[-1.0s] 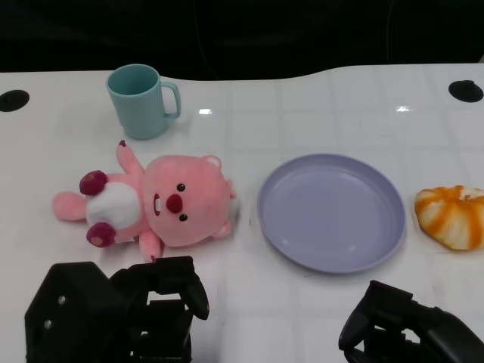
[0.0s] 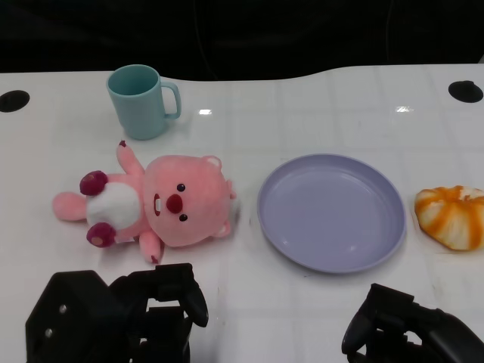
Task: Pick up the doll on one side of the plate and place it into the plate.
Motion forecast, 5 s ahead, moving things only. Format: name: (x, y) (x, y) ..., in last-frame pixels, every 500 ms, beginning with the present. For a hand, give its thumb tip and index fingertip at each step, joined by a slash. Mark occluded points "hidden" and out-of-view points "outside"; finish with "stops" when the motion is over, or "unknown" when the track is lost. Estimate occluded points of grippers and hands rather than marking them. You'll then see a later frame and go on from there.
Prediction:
pink plush doll: (155, 200) (155, 200) (155, 200) (155, 200) (155, 200) (155, 200) (151, 195) (150, 196) (149, 200) (177, 191) (224, 174)
left robot hand: (188, 320)/(203, 325) (191, 343)/(210, 305) (187, 280)/(198, 223) (169, 249)/(173, 173) (150, 232)/(151, 144) (142, 230)/(148, 160) (136, 222)/(140, 169) (134, 222)/(138, 169) (133, 225)/(138, 167) (159, 215)/(166, 153) (204, 199)/(213, 132)
right robot hand: (354, 356)/(346, 352) (354, 358)/(346, 354) (353, 360)/(344, 356) (355, 361)/(346, 359) (359, 361)/(348, 361) (360, 361)/(349, 361) (357, 361)/(346, 361) (352, 361)/(342, 361) (348, 361)/(337, 360) (344, 361)/(335, 358) (342, 361)/(333, 357)

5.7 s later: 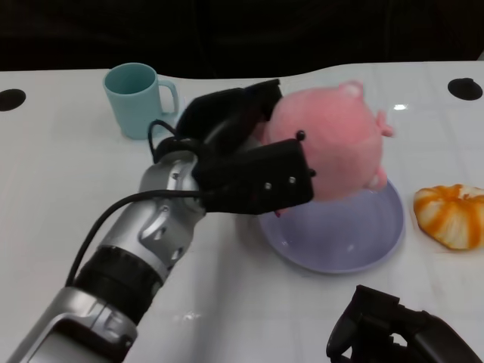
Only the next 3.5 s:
pink plush doll: (289, 150) (318, 168) (323, 190) (321, 199) stops
left robot hand: (266, 175)/(278, 101) (294, 188)/(306, 124) (306, 198)/(320, 131) (298, 205)/(315, 133) (279, 212)/(298, 138) (259, 219)/(281, 142) (219, 256)/(245, 244) (199, 293)/(220, 308)

